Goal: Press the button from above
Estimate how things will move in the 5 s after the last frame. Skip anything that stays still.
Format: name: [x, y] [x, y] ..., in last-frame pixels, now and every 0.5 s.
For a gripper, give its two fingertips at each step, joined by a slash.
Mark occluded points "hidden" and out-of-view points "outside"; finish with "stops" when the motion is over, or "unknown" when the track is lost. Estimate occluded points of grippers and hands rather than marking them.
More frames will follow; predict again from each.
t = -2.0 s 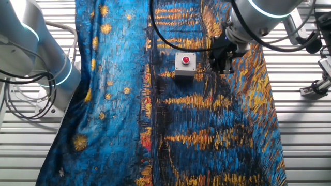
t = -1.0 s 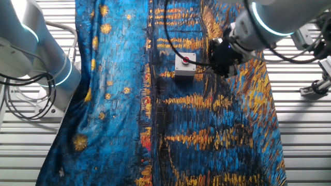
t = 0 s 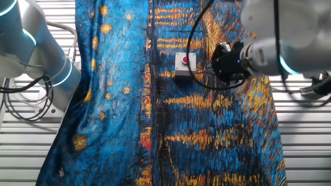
gripper: [209, 69]/[209, 69] [208, 68]/[208, 68] [205, 66]/[205, 66] [195, 60]/[195, 60] [197, 49]/[197, 49] [194, 43]/[194, 43] [193, 43]/[193, 43] [193, 43]/[193, 43] [193, 46]/[193, 46] [196, 46]/[196, 46] [189, 48]/[189, 48]

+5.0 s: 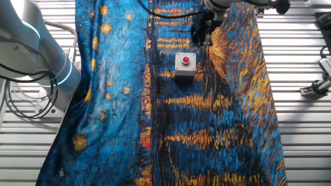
gripper: [189, 48]/[189, 48] [186, 49]/[186, 49] [186, 54]/[186, 54] [186, 57]/[186, 57] [186, 58]/[186, 58] [186, 59]/[186, 59] stops

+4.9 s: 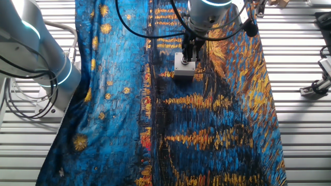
gripper: [185, 61]/[185, 61] [184, 61]/[184, 61] [181, 64]/[181, 64] [179, 64]/[179, 64] [179, 64]/[179, 64] [177, 54]/[177, 54] [176, 44]/[176, 44] [175, 40]/[175, 45] [174, 36]/[175, 48] stops

